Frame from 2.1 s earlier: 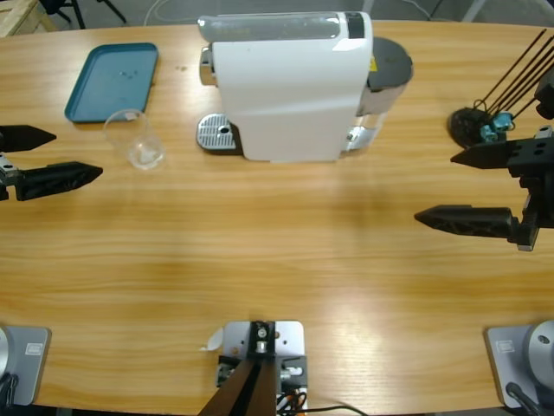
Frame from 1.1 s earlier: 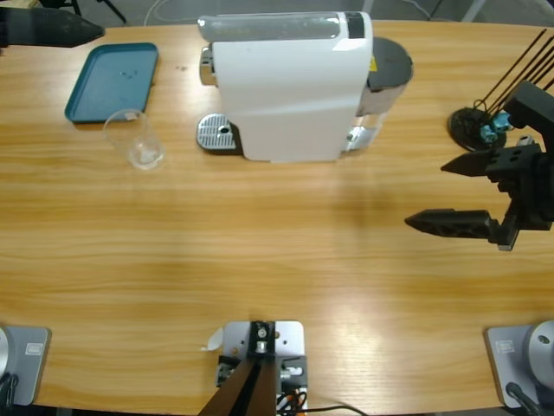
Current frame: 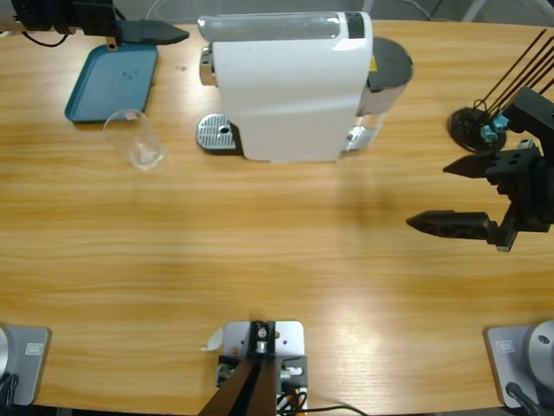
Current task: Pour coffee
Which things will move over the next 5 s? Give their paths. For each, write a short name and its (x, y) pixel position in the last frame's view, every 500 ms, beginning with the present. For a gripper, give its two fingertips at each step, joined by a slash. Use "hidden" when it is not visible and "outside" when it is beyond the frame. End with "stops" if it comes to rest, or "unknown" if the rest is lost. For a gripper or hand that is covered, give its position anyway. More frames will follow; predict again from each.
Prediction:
silver coffee machine lever: (269, 27) (269, 27) (270, 25) (306, 5) (335, 5) stops
left gripper: (190, 35)/(158, 7) (209, 32)/(181, 3) (216, 22)/(209, 2) outside outside outside outside outside outside outside outside
right gripper: (406, 221)/(442, 170) (407, 218)/(444, 166) (407, 217)/(444, 165) (407, 217)/(444, 165) (414, 205)/(456, 157) (462, 148)/(519, 124) (498, 117)/(548, 93) (496, 115)/(548, 93) (488, 119)/(540, 101) (479, 121)/(530, 101) (480, 123)/(520, 105)

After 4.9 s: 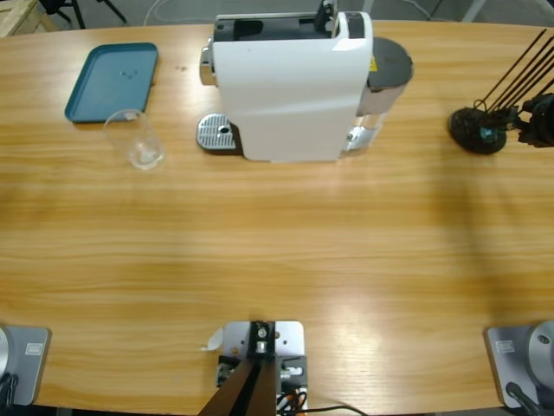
right gripper: (479, 123)/(522, 106) (486, 123)/(514, 103) (493, 125)/(515, 102) (500, 126)/(516, 101) (499, 125)/(520, 100) (488, 118)/(530, 98) (481, 116)/(529, 96) (479, 124)/(523, 107) (478, 127)/(520, 112) (478, 125)/(518, 110) (477, 123)/(516, 107)

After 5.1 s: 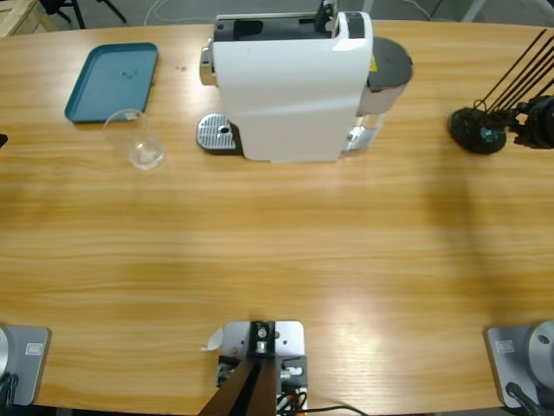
teal coffee capsule: (503, 121) (503, 121) (502, 120) (502, 119) (515, 106) (534, 87) (534, 90) (504, 121) stops
left gripper: (8, 138)/(0, 111) (8, 138)/(0, 111) (8, 138)/(0, 111) (9, 137)/(0, 111) (11, 138)/(0, 112) (15, 140)/(0, 113) (20, 140)/(0, 114) (23, 141)/(0, 114) (28, 142)/(0, 115) (31, 143)/(0, 115) (34, 144)/(0, 116)
right gripper: (477, 123)/(516, 107) (477, 121)/(513, 105) (490, 127)/(503, 106) (493, 128)/(502, 105) (509, 115)/(518, 89) (528, 98)/(541, 67) outside outside (504, 101)/(545, 93) (494, 112)/(534, 102) (485, 120)/(524, 109)

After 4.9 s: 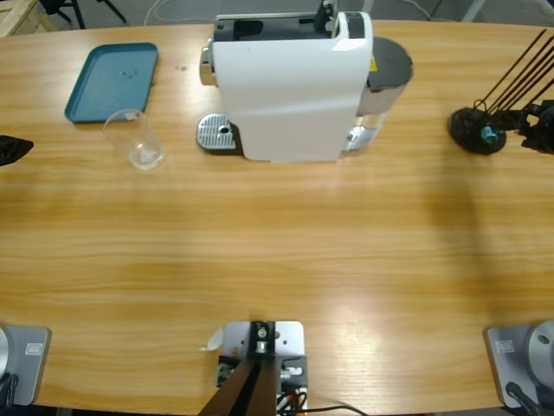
teal coffee capsule: (504, 121) (504, 121) (504, 121) (502, 120) (503, 119) (527, 97) hidden hidden hidden hidden (262, 54)
right gripper: (486, 120)/(525, 109) (481, 121)/(518, 107) (485, 121)/(511, 106) (492, 125)/(503, 105) (495, 124)/(504, 104) (521, 103)/(533, 76) outside outside (549, 29)/(552, 4) outside (271, 63)/(270, 26)

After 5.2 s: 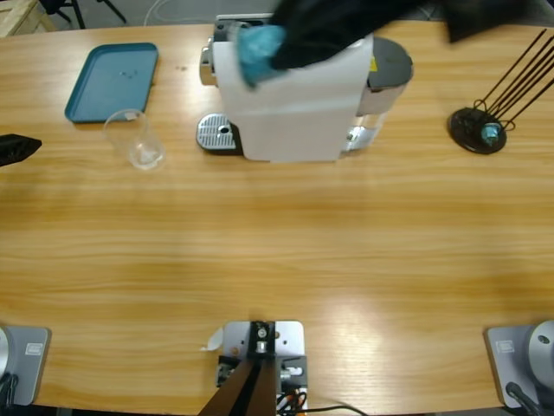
teal coffee capsule: (262, 54) (180, 38) (207, 30) (223, 21) (227, 18) (243, 14) hidden hidden hidden hidden hidden
right gripper: (271, 63)/(270, 26) (185, 41)/(183, 13) (211, 33)/(209, 10) (226, 24)/(224, 3) (233, 25)/(230, 4) (252, 23)/(248, 4) (249, 26)/(247, 2) (227, 32)/(229, 1) (204, 39)/(211, 0) outside outside

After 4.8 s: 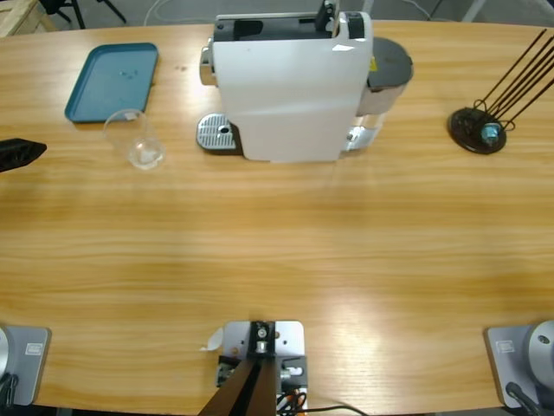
silver coffee machine lever: (338, 5) (338, 5) (327, 5) (314, 5) (299, 10) (278, 22) (269, 27) stops
left gripper: (47, 146)/(0, 119) (46, 146)/(0, 119) (44, 146)/(0, 118) (44, 146)/(0, 118) (44, 146)/(0, 118) (44, 146)/(0, 118) (46, 143)/(0, 116) (67, 139)/(19, 116) (104, 136)/(56, 119) (132, 135)/(86, 119) (153, 133)/(109, 117)
right gripper: outside outside outside outside outside (212, 26)/(238, 0) (235, 26)/(266, 0) (333, 79)/(374, 34) (437, 157)/(487, 89) (446, 182)/(497, 115) (451, 196)/(503, 129)

